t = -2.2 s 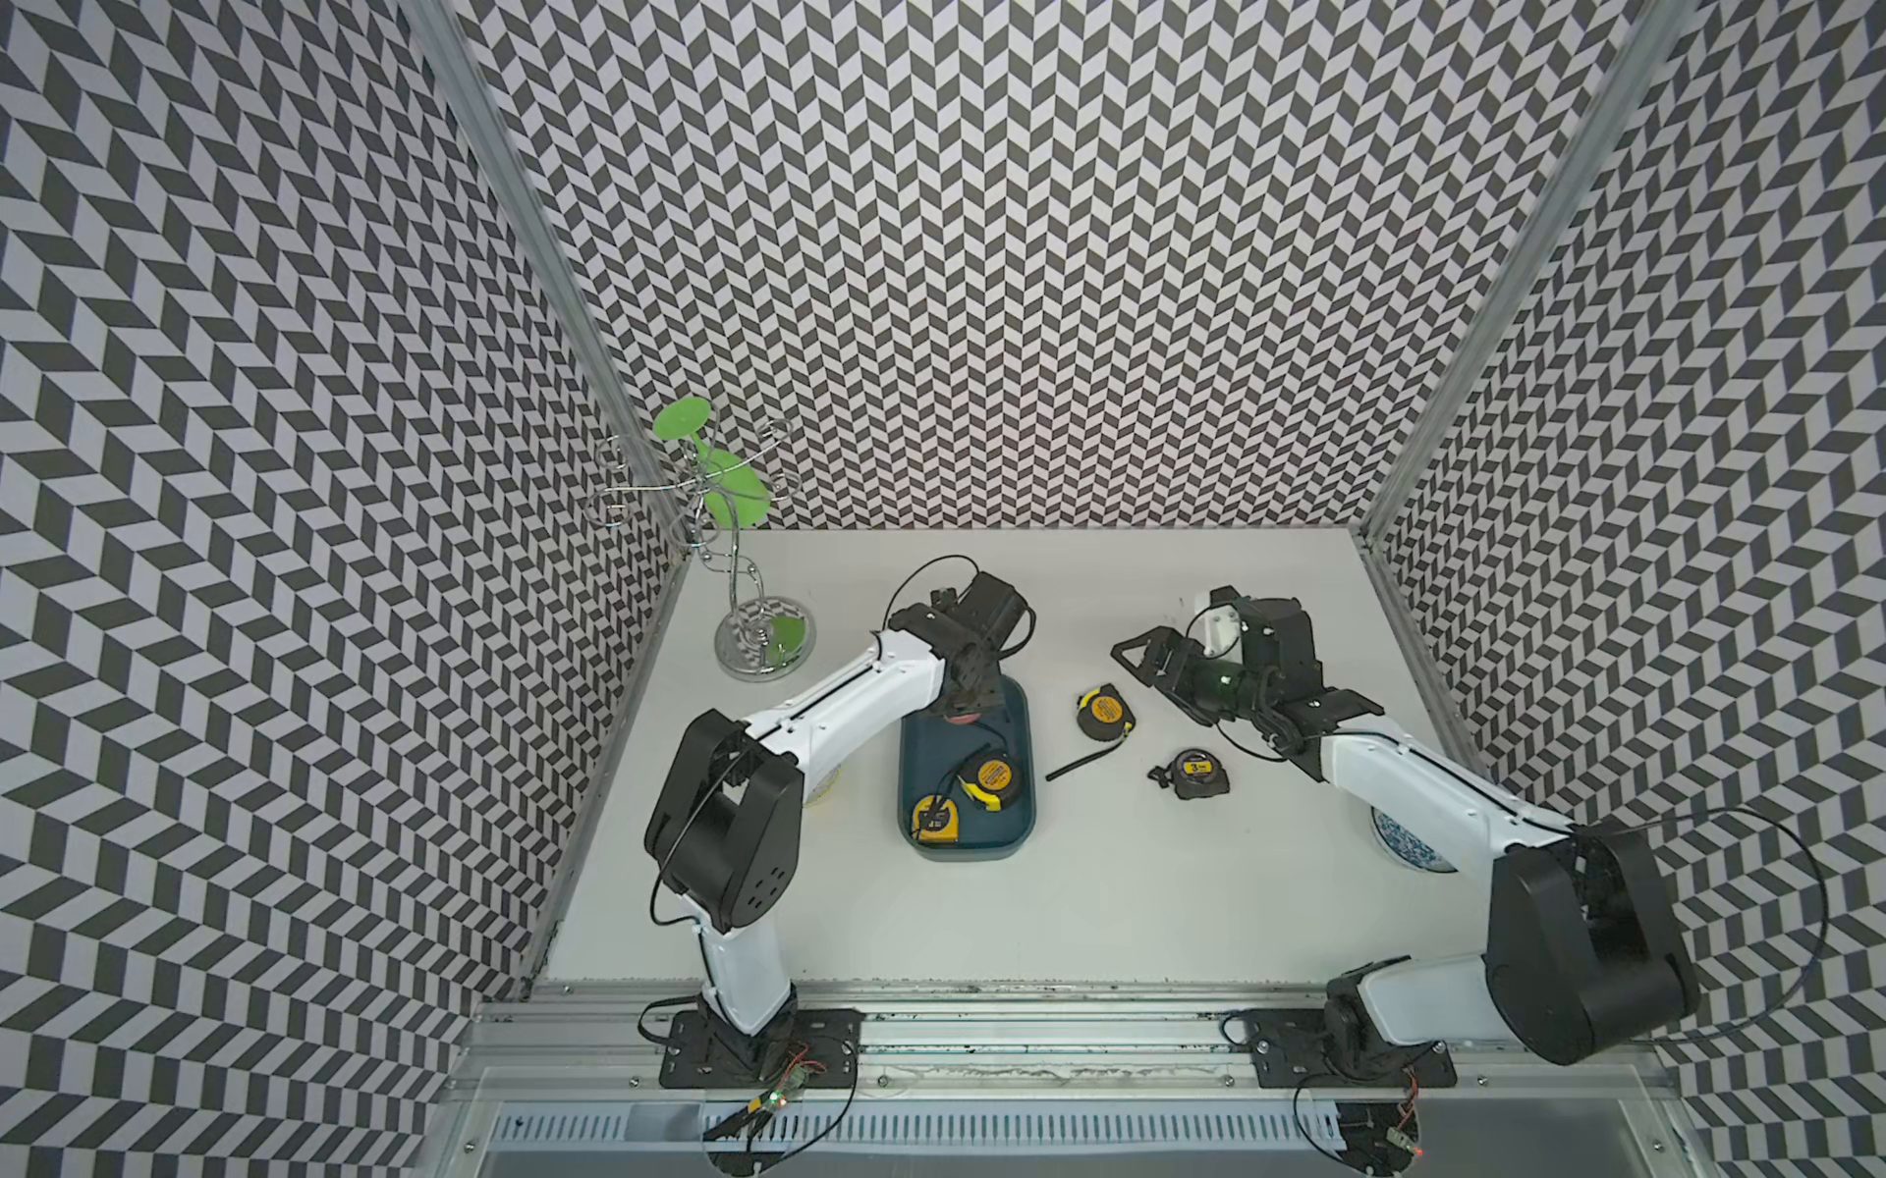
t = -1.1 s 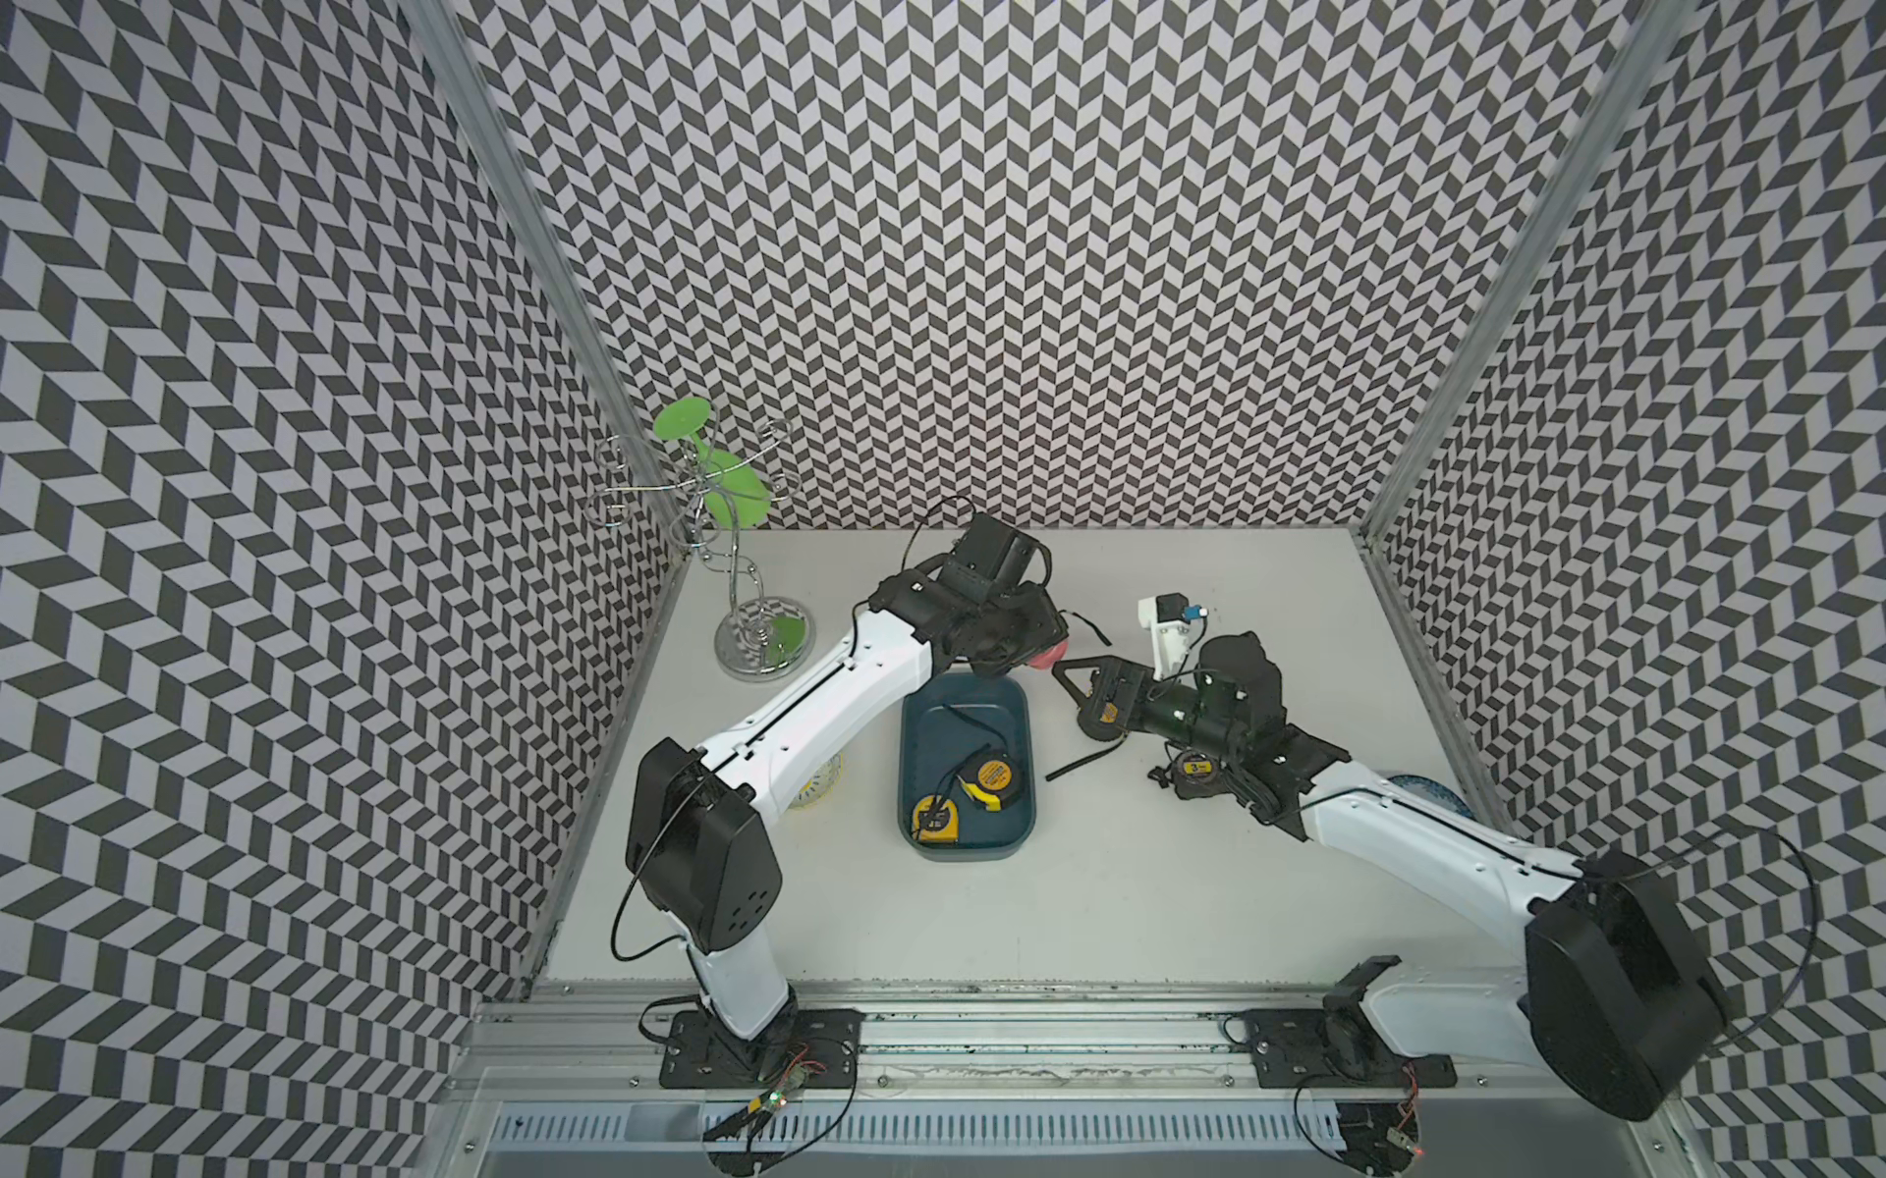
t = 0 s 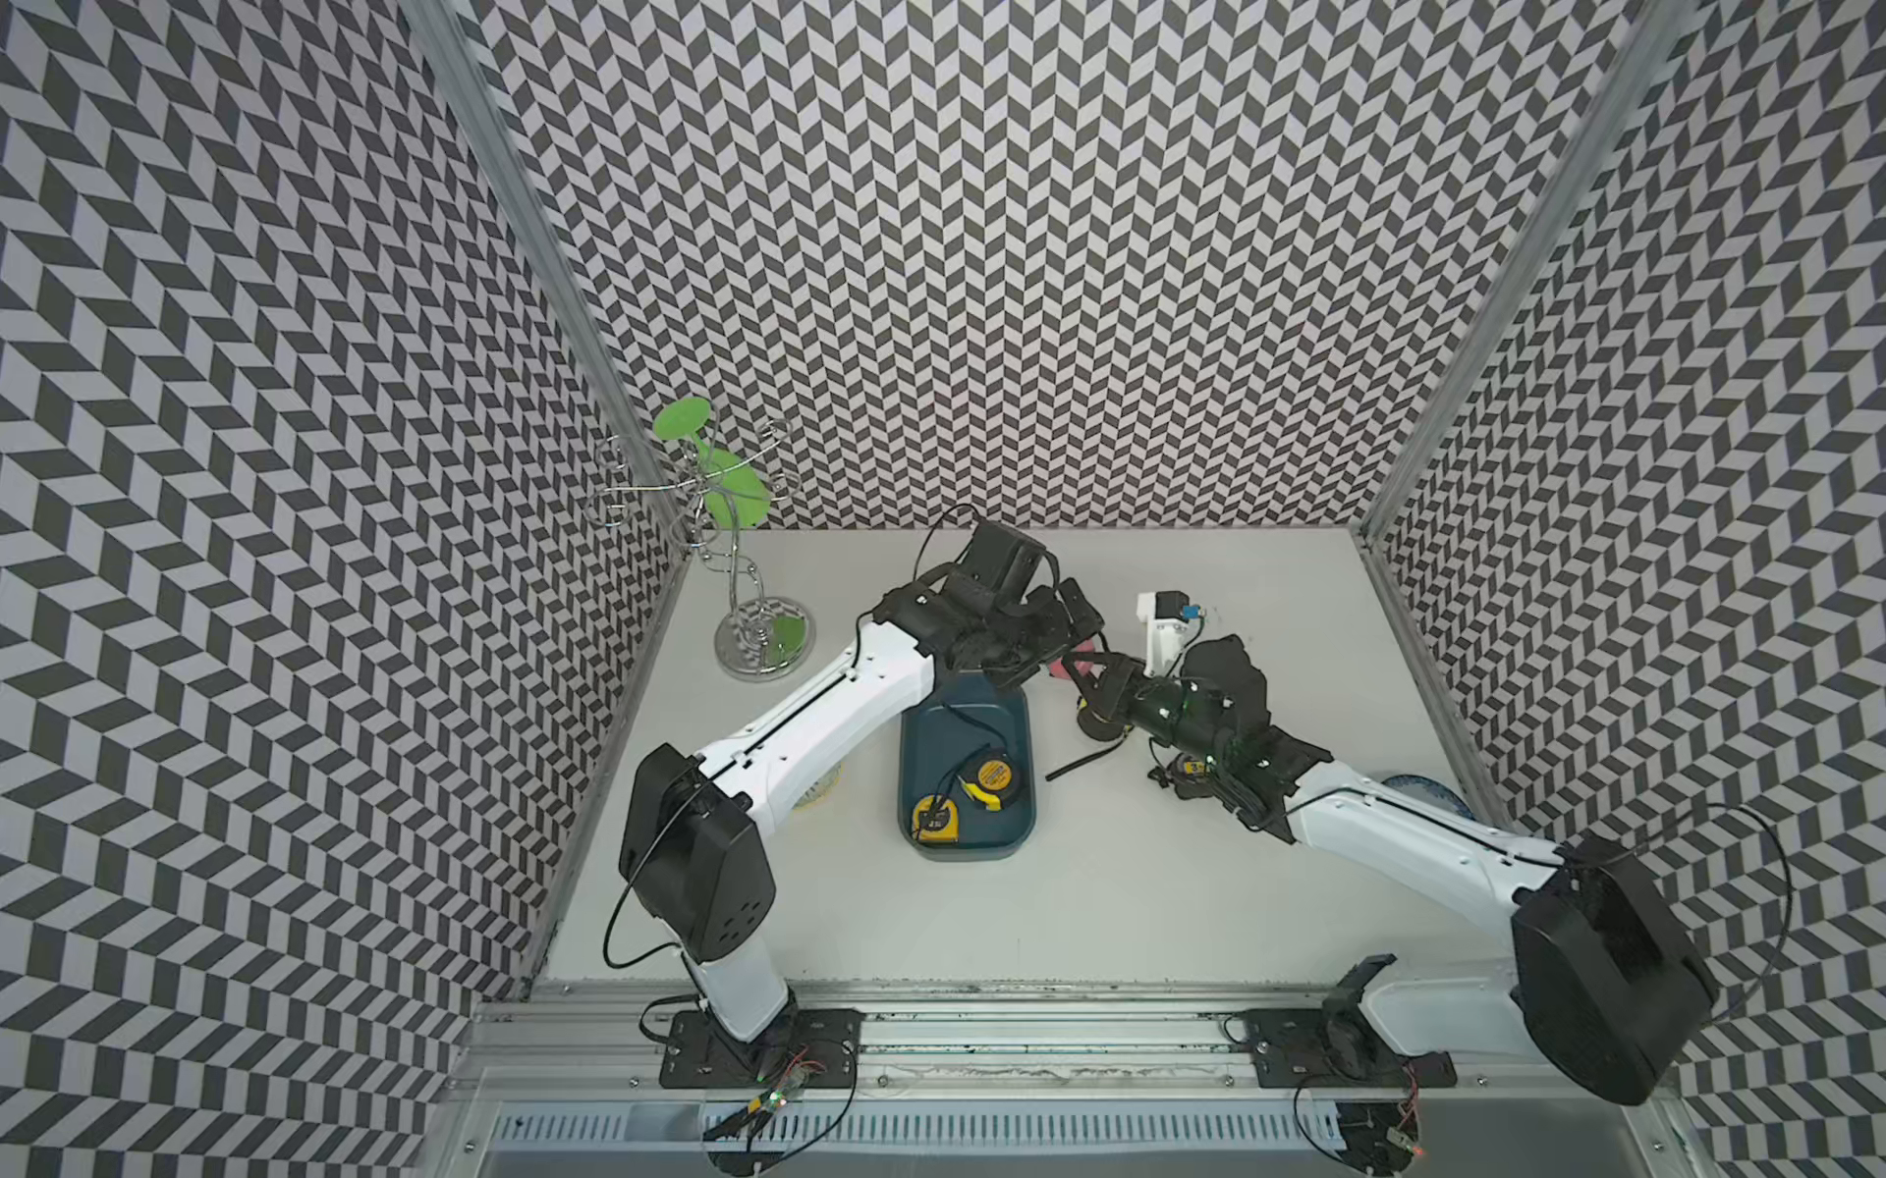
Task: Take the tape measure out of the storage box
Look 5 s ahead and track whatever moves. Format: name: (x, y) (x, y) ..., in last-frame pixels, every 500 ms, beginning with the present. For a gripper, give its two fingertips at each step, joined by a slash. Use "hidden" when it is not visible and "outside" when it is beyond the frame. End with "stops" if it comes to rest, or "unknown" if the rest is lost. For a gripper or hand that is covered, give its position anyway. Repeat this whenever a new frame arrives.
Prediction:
pink tape measure: (1073, 666) (1108, 724) (1136, 828) (1143, 841) stops
robot's left gripper: (1040, 664)/(1102, 622) (971, 680)/(1041, 653) (950, 704)/(1023, 688) (947, 713)/(1021, 703) (945, 721)/(1021, 722) (934, 730)/(1001, 753) (952, 742)/(1012, 782) (961, 761)/(1017, 804) (972, 762)/(1022, 802) (983, 765)/(1024, 795) (992, 726)/(1039, 751)
robot's right gripper: (1064, 658)/(1074, 660) (1109, 735)/(1119, 738) (1138, 838)/(1148, 843) (1145, 853)/(1163, 863) (1138, 838)/(1181, 859) (1144, 823)/(1192, 846) (1146, 826)/(1196, 851) (1145, 826)/(1195, 851) (1144, 825)/(1194, 851) (1140, 822)/(1189, 848) (1132, 810)/(1178, 834)

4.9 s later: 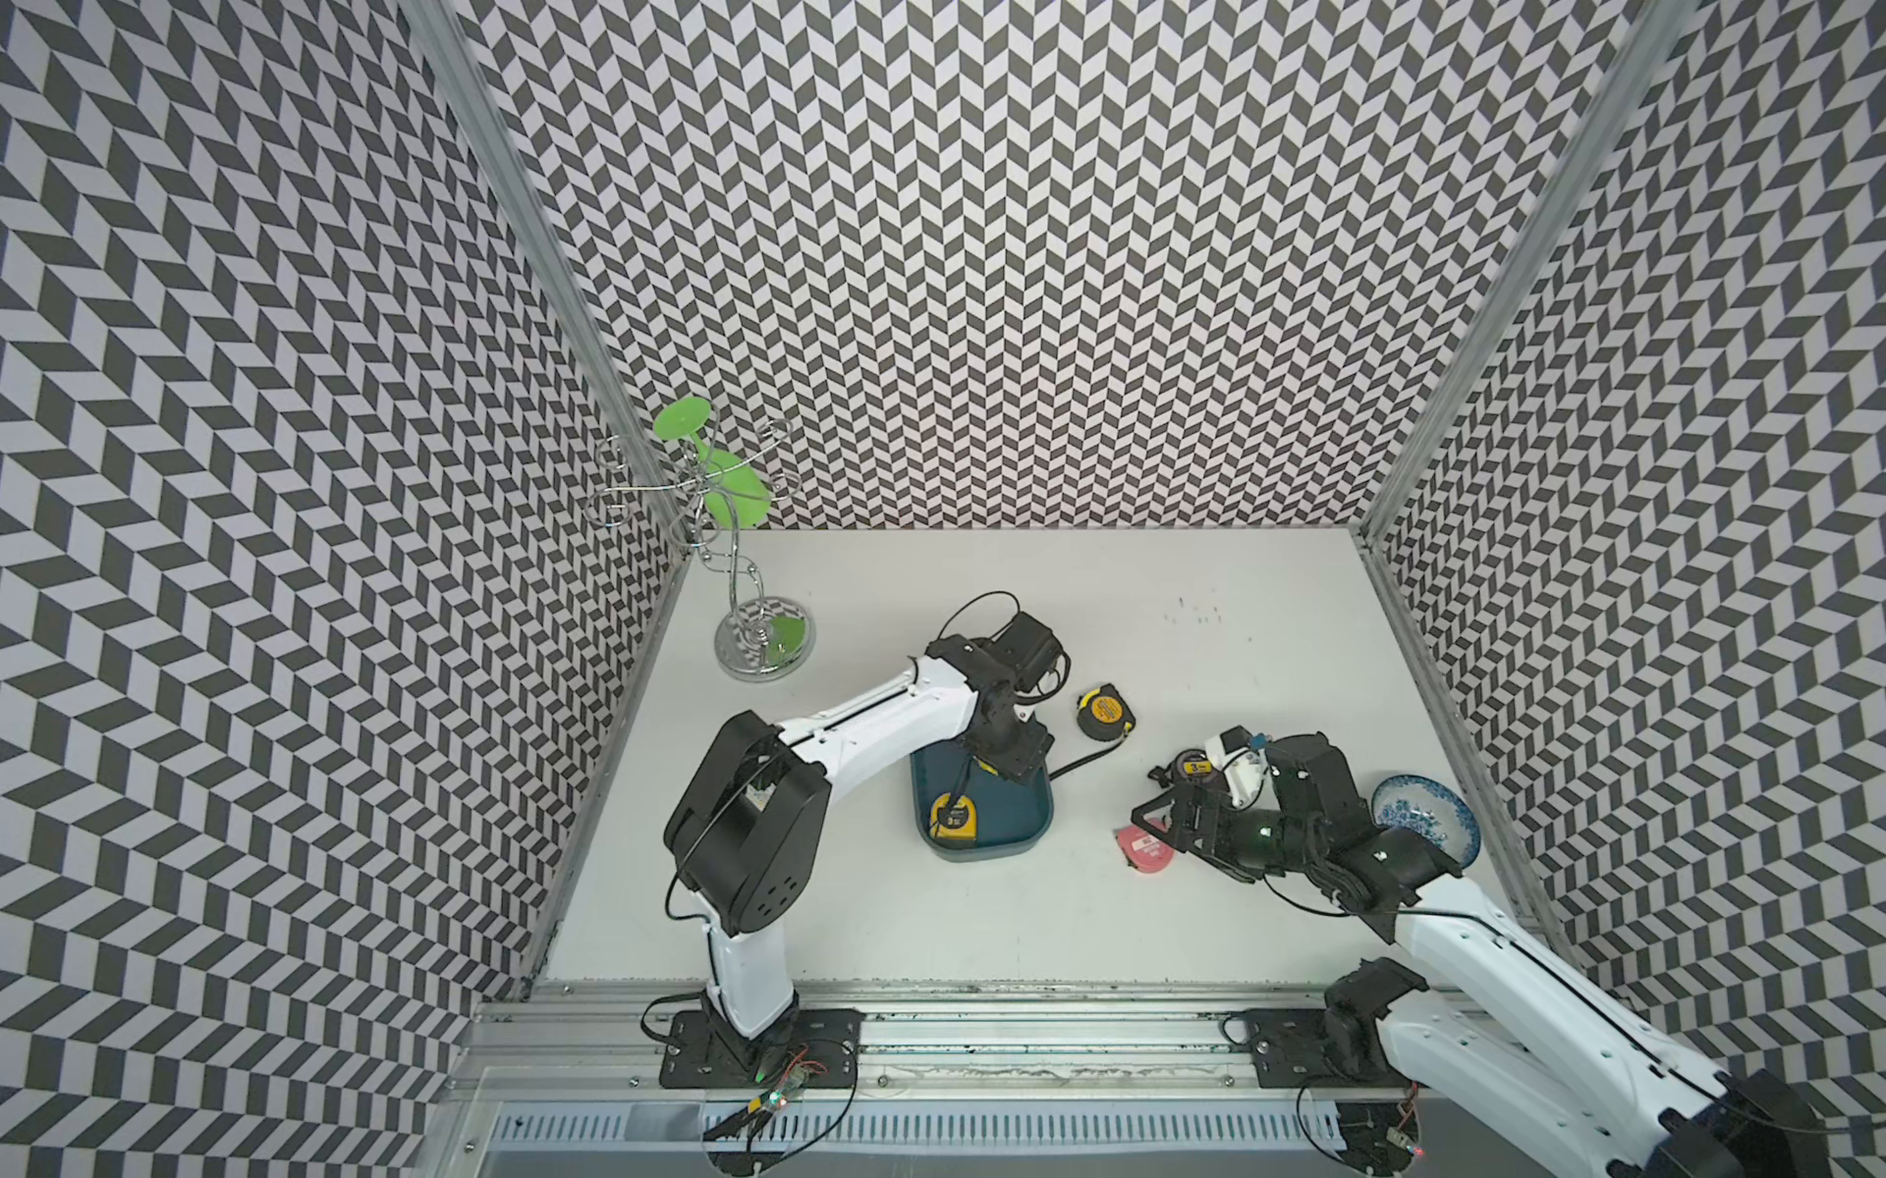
large black and yellow tape measure: hidden hidden hidden hidden (993, 766) (996, 766) (996, 766) (996, 749) (1015, 709) (1064, 705) (1087, 713)
small yellow tape measure: (955, 819) (996, 775) (969, 792) hidden hidden hidden (987, 766) stops
robot's left gripper: (988, 744)/(1033, 770) (996, 711)/(1047, 731) (952, 782)/(1004, 796) (964, 767)/(1024, 778) (961, 748)/(1031, 763) (964, 740)/(1036, 757) (970, 755)/(1024, 770) (970, 740)/(1022, 753) (1000, 704)/(1056, 696) (1050, 705)/(1098, 678) (1068, 712)/(1112, 679)
robot's right gripper: (1133, 816)/(1180, 841) (1124, 792)/(1168, 813) (1124, 792)/(1167, 812) (1127, 795)/(1170, 812) (1127, 797)/(1170, 812) (1125, 796)/(1168, 812) (1125, 798)/(1169, 813) (1125, 797)/(1169, 812) (1117, 768)/(1157, 778) (1078, 728)/(1116, 730) (1075, 700)/(1103, 704)

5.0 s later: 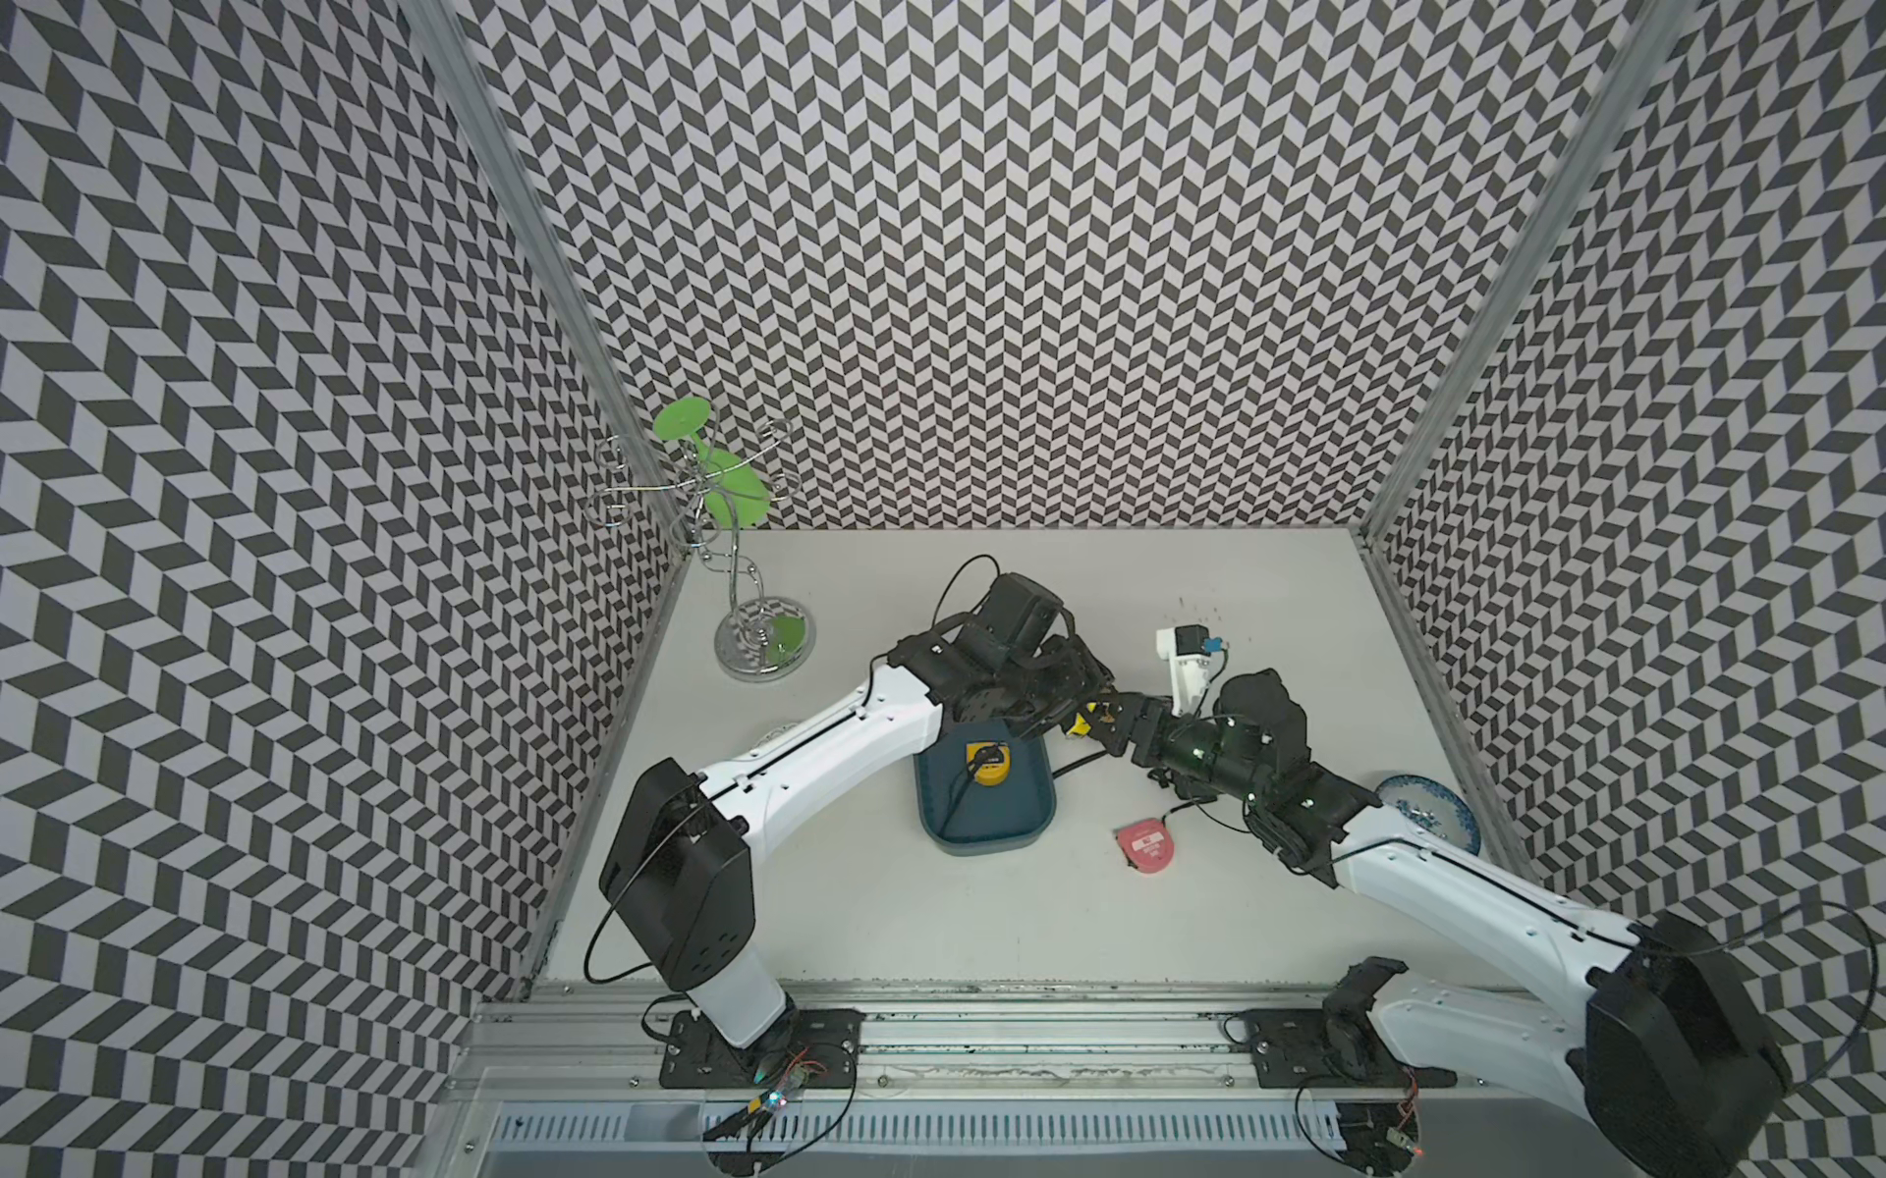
large black and yellow tape measure: (1087, 713) (1100, 713) (1136, 746) (1175, 806) (1189, 840) (1213, 840) (1220, 842) (1220, 839) (1229, 833) (1226, 851) (1226, 851)
robot's left gripper: (1068, 712)/(1112, 679) (1076, 709)/(1118, 675) (1040, 690)/(1101, 648) (1019, 698)/(1081, 660) (1010, 701)/(1075, 666) (1003, 694)/(1067, 658) (1002, 697)/(1066, 662) (995, 700)/(1058, 665) (992, 701)/(1055, 666) (988, 707)/(1051, 672) (966, 729)/(1039, 721)
robot's right gripper: (1075, 700)/(1103, 704) (1075, 698)/(1091, 700) (1105, 730)/(1121, 734) (1173, 815)/(1187, 827) (1187, 846)/(1200, 862) (1211, 844)/(1222, 862) (1217, 842)/(1228, 861) (1216, 836)/(1226, 856) (1220, 828)/(1228, 850) (1213, 832)/(1249, 891) (1207, 795)/(1257, 849)

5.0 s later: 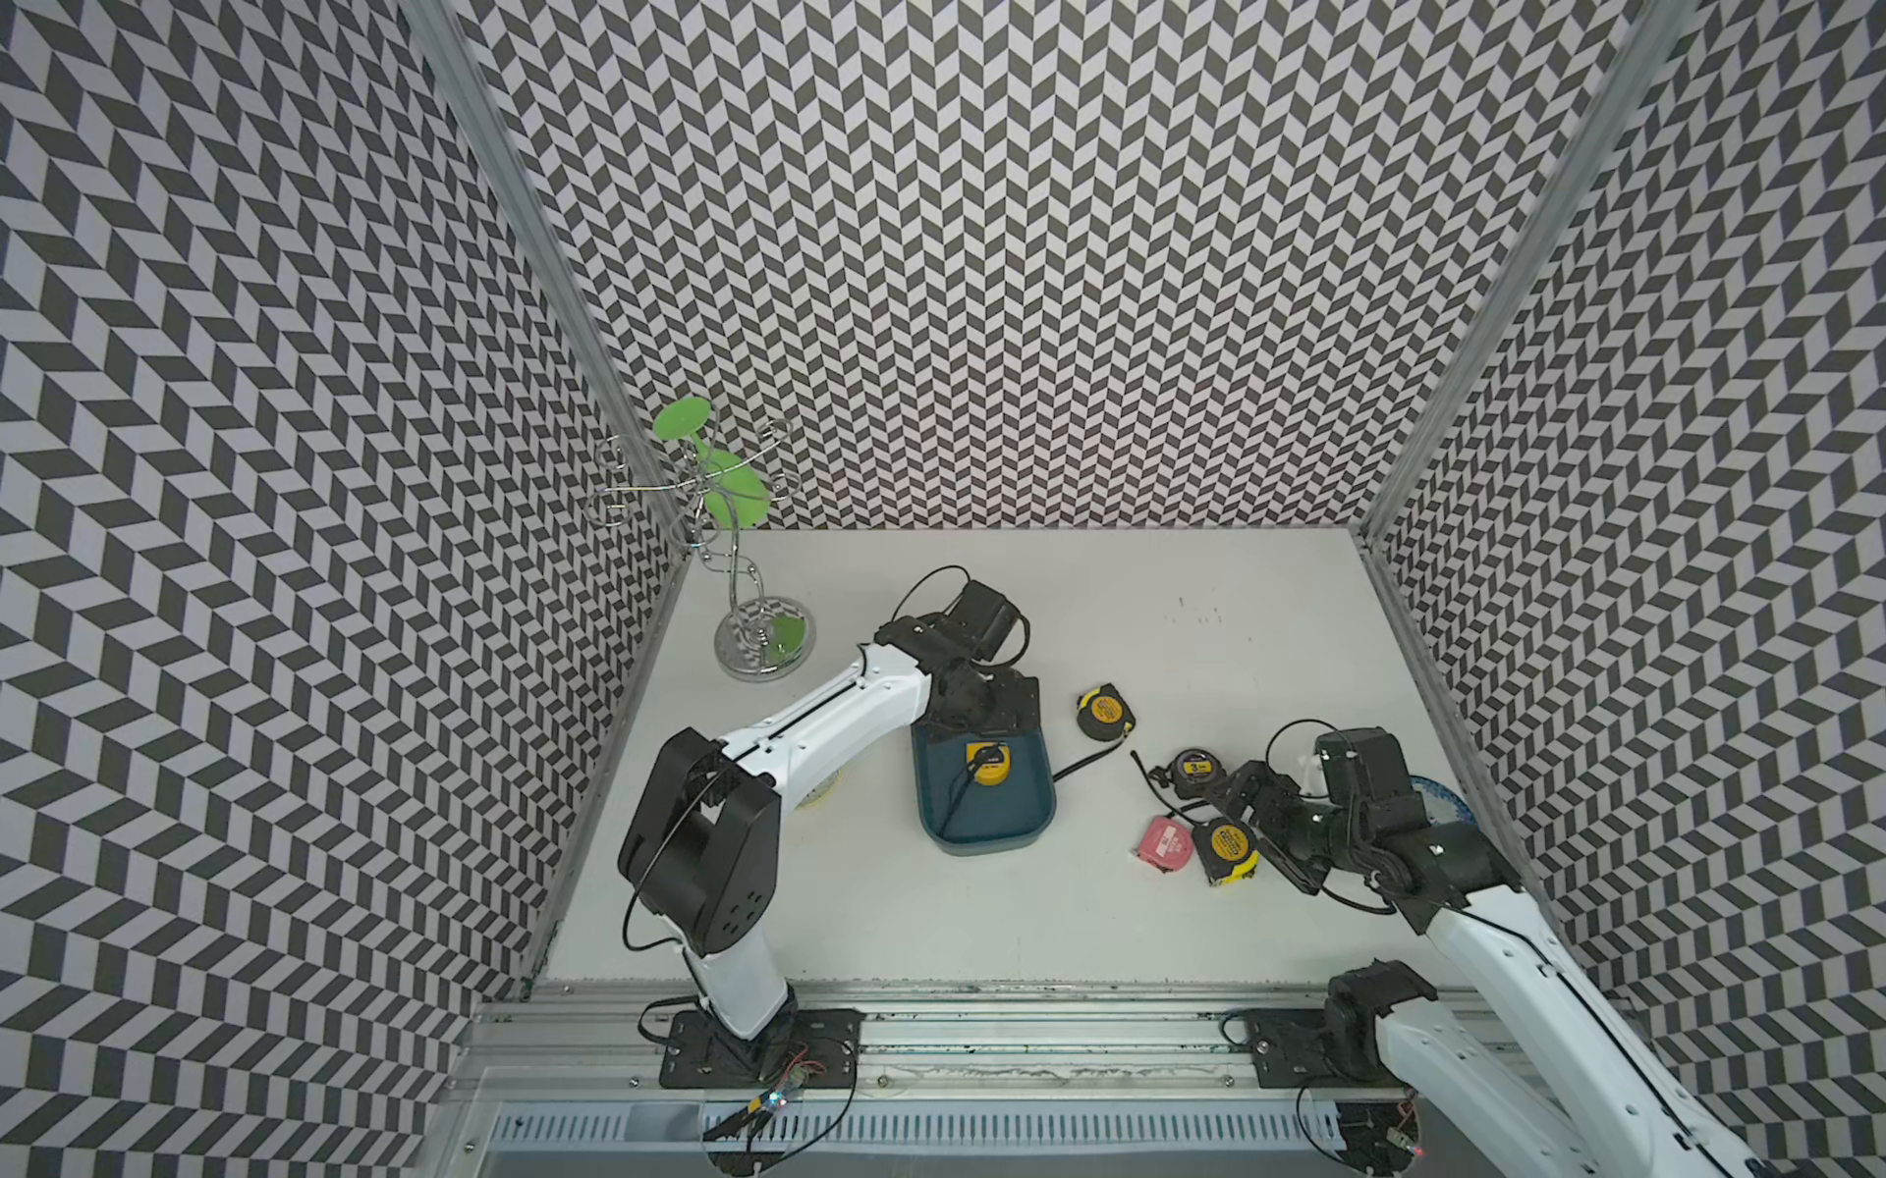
small yellow tape measure: (987, 763) (987, 763) (987, 763) (987, 763) (1008, 698) (1049, 671) (1085, 671) (1098, 673) (1107, 695) (1112, 771) (1093, 847)
robot's left gripper: (963, 730)/(1037, 724) (951, 760)/(1022, 768) (960, 761)/(1019, 765) (970, 760)/(1008, 761) (991, 700)/(1032, 687) (1033, 673)/(1067, 646) (1076, 686)/(1108, 655) (1081, 684)/(1112, 652) (1064, 686)/(1118, 635) (995, 705)/(1049, 657) (986, 706)/(1041, 660)
robot's right gripper: (1206, 792)/(1257, 845) (1199, 780)/(1253, 829) (1198, 772)/(1251, 818) (1190, 764)/(1243, 808) (1155, 739)/(1205, 768) (1080, 721)/(1123, 730) (1078, 687)/(1110, 692) (1087, 679)/(1101, 681) (1096, 698)/(1110, 702) (1113, 781)/(1126, 786) (1093, 853)/(1106, 859)

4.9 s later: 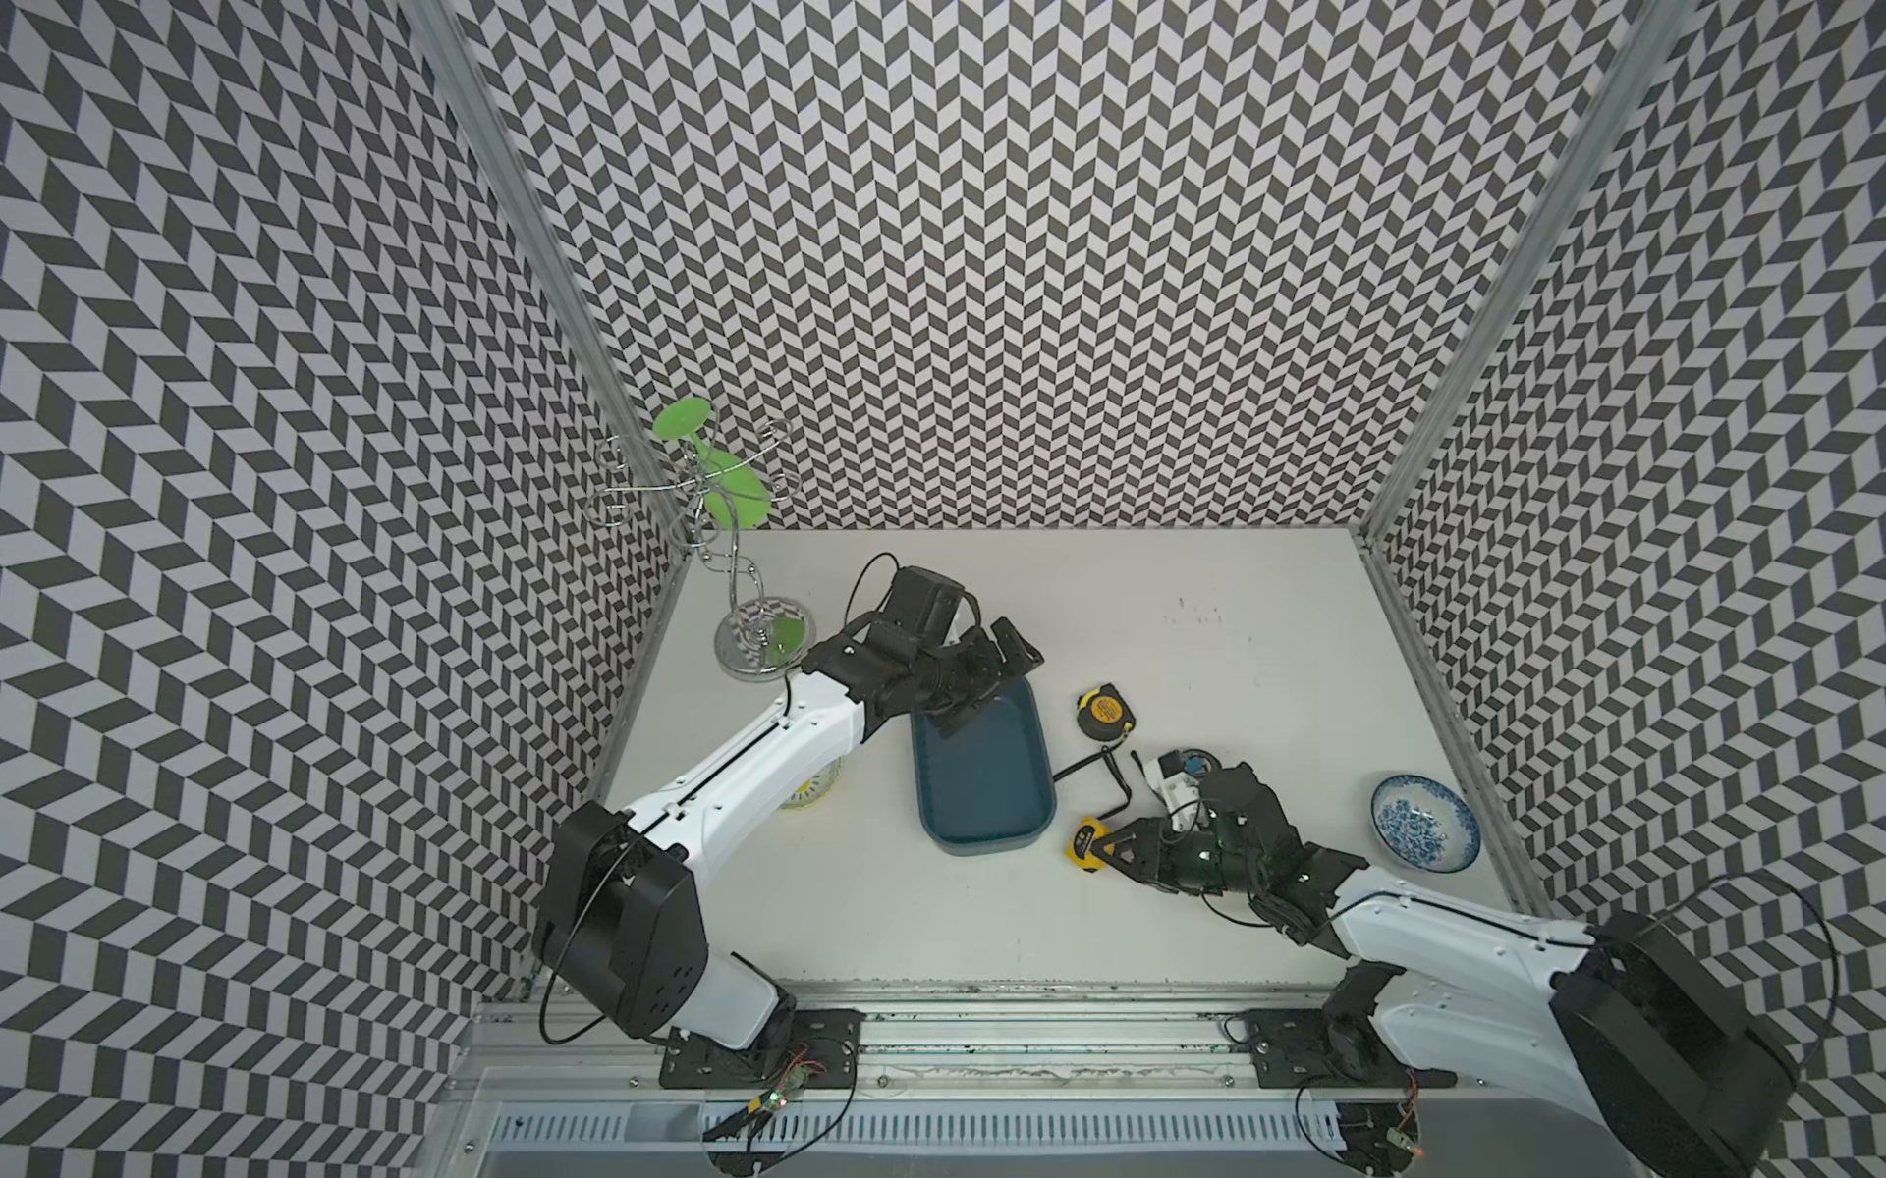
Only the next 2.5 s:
robot's left gripper: (987, 706)/(1042, 659) (972, 710)/(1028, 665) (912, 693)/(969, 651) (826, 697)/(893, 671) (777, 696)/(848, 683) (750, 687)/(824, 680)
robot's right gripper: (1093, 848)/(1106, 853) (1089, 860)/(1106, 868) (1080, 840)/(1119, 852) (1116, 736)/(1174, 751) (1220, 646)/(1291, 664) (1249, 673)/(1325, 685)

